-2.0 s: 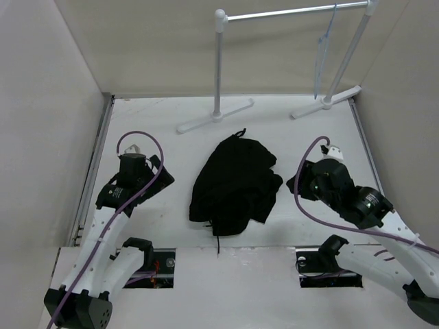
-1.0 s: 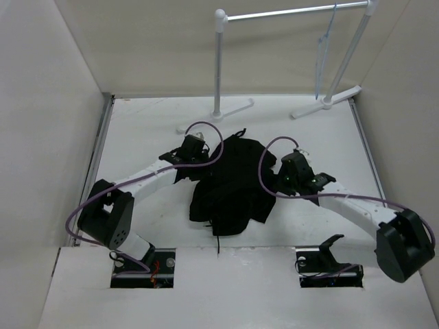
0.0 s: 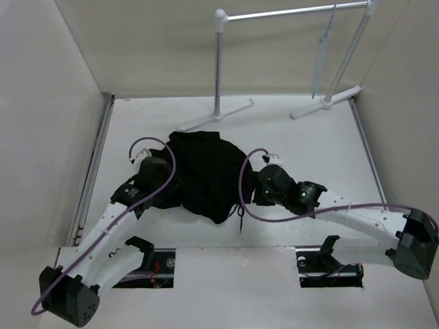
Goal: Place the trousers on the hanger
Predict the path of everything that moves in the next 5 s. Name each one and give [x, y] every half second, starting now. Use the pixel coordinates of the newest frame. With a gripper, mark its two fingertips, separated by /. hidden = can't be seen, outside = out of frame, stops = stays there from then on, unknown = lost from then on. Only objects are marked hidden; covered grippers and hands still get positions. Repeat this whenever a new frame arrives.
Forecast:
black trousers: [198, 175] [198, 175] [195, 172] [188, 163] [196, 161] [202, 160] [199, 159] [196, 157] [191, 150] [238, 159] [230, 173]
robot's left gripper: [168, 190]/[181, 181] [164, 152]/[181, 140] [177, 145]/[179, 143] [141, 137]/[143, 135] [162, 134]/[166, 131] [154, 143]/[170, 133] [133, 197]/[146, 179] [143, 189]/[147, 181] [130, 108]/[131, 106] [164, 113]/[167, 112] [143, 182]/[160, 170]
robot's right gripper: [240, 195]/[254, 196] [239, 185]/[254, 190] [250, 177]/[250, 177] [276, 157]/[276, 157] [284, 141]/[284, 141] [269, 166]/[271, 167] [251, 183]/[262, 189] [258, 174]/[258, 174] [279, 150]/[279, 150] [309, 126]/[309, 126] [319, 185]/[319, 185]

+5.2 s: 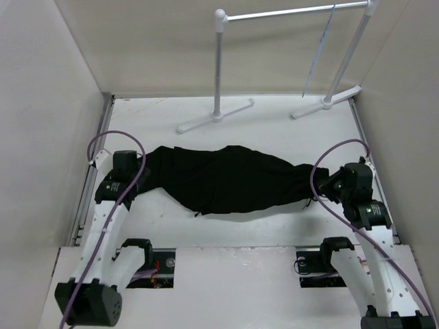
black trousers: [225, 179] [230, 174] [238, 166] [233, 167] [223, 176] stops
robot's left gripper: [132, 186]/[142, 173] [139, 194]/[141, 188] [113, 143]/[113, 141] [92, 170]/[92, 169] [110, 178]/[116, 167] [189, 154]/[200, 148] [143, 192]/[154, 179] [116, 206]/[119, 190] [108, 184]/[108, 182] [109, 182]/[112, 169] [111, 203]/[112, 191]
robot's right gripper: [318, 182]/[318, 182] [314, 178]/[314, 178] [321, 140]/[321, 140] [330, 162]/[330, 162] [328, 189]/[328, 189] [326, 174]/[326, 174] [327, 171]/[327, 171] [320, 178]/[320, 178] [320, 177]/[320, 177] [325, 158]/[325, 158] [318, 168]/[318, 168]

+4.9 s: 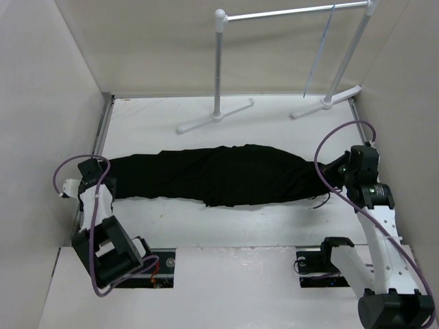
black trousers: [221, 176] [222, 176] [232, 180] [240, 172] [244, 152] [242, 149] [238, 151] [234, 155] [227, 160] [223, 162] [220, 164]
robot's left gripper: [109, 206]/[111, 190] [109, 189]/[109, 188] [82, 161]/[82, 159] [102, 115]/[103, 114] [133, 134]/[138, 126] [216, 174]/[226, 169] [228, 179]/[232, 177] [183, 171]/[184, 170] [115, 201]/[116, 199] [83, 194]/[90, 183] [108, 182]/[119, 168]
robot's right gripper: [320, 168]/[320, 168] [320, 171]/[320, 171] [335, 172]/[335, 172] [331, 136]/[331, 136] [325, 123]/[329, 128] [307, 168]/[311, 173] [305, 174]/[310, 180] [303, 181]/[313, 190] [294, 182]/[306, 193] [296, 186]/[300, 189] [313, 174]/[322, 187]

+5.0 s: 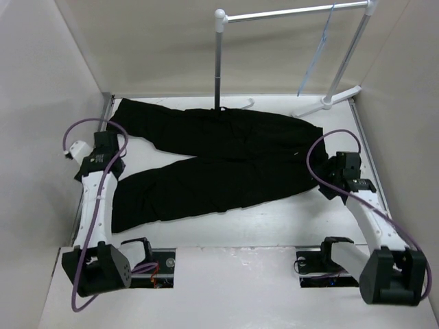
black trousers: [219, 163] [229, 169] [239, 175] [240, 176] [240, 176] [241, 176] [238, 177] [232, 178] stops
robot's left gripper: [101, 189]/[112, 174] [133, 191]/[144, 178] [132, 196]/[142, 182] [125, 203]/[126, 201] [112, 160]/[119, 149] [139, 145]/[145, 134] [137, 140]/[137, 139] [118, 167]/[119, 165] [113, 162]/[113, 160] [114, 164]/[115, 163] [112, 166]/[113, 164]
robot's right gripper: [310, 175]/[319, 188] [325, 179]/[325, 179] [344, 178]/[352, 198] [310, 182]/[312, 184] [300, 184]/[304, 188] [290, 182]/[295, 186] [287, 183]/[293, 187] [288, 178]/[301, 188] [325, 145]/[327, 149] [335, 139]/[343, 149] [338, 140]/[338, 140]

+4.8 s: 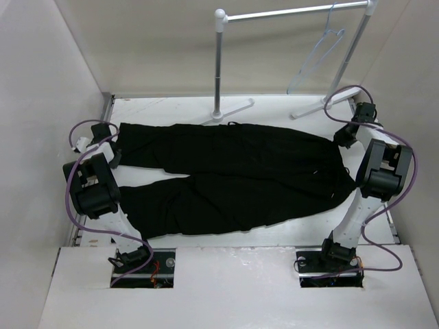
black trousers: [230, 178] [236, 177] [238, 176] [238, 176] [237, 175] [235, 172] [233, 170] [234, 170] [234, 170] [233, 166] [236, 153]
robot's left gripper: [114, 165]/[115, 163] [108, 168]/[108, 166] [104, 162]/[108, 151] [125, 208]/[132, 195] [128, 193]/[128, 192] [116, 184]/[123, 171] [121, 229]/[123, 214] [122, 216]/[123, 214] [126, 194]/[126, 192] [125, 193]/[125, 191] [114, 136]/[115, 134]
robot's right gripper: [336, 142]/[336, 142] [348, 133]/[348, 133] [340, 128]/[349, 144] [312, 150]/[314, 152] [285, 174]/[291, 179] [281, 177]/[293, 185] [280, 195]/[280, 195] [297, 187]/[307, 197] [327, 200]/[331, 210] [334, 195]/[334, 195] [341, 144]/[341, 144]

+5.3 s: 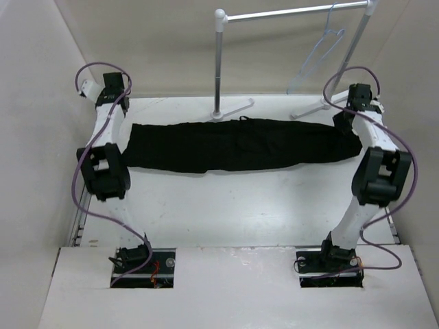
black trousers: [237, 145] [236, 144] [235, 143] [235, 143] [235, 143] [234, 142] [233, 139] [232, 131] stops
robot's left gripper: [119, 110]/[119, 109] [132, 130]/[135, 124] [136, 141]/[140, 135] [139, 140]/[141, 137] [138, 135]/[139, 134] [130, 128]/[130, 126] [126, 125]/[127, 123] [121, 110]/[122, 108] [118, 144]/[123, 130] [140, 157]/[144, 143] [141, 149]/[142, 143]
robot's right gripper: [338, 127]/[338, 127] [332, 123]/[332, 123] [327, 131]/[327, 131] [325, 131]/[325, 131] [325, 130]/[325, 130] [327, 126]/[327, 126] [332, 120]/[332, 120] [329, 100]/[332, 105] [333, 113]/[333, 114] [336, 129]/[341, 142] [333, 132]/[337, 142]

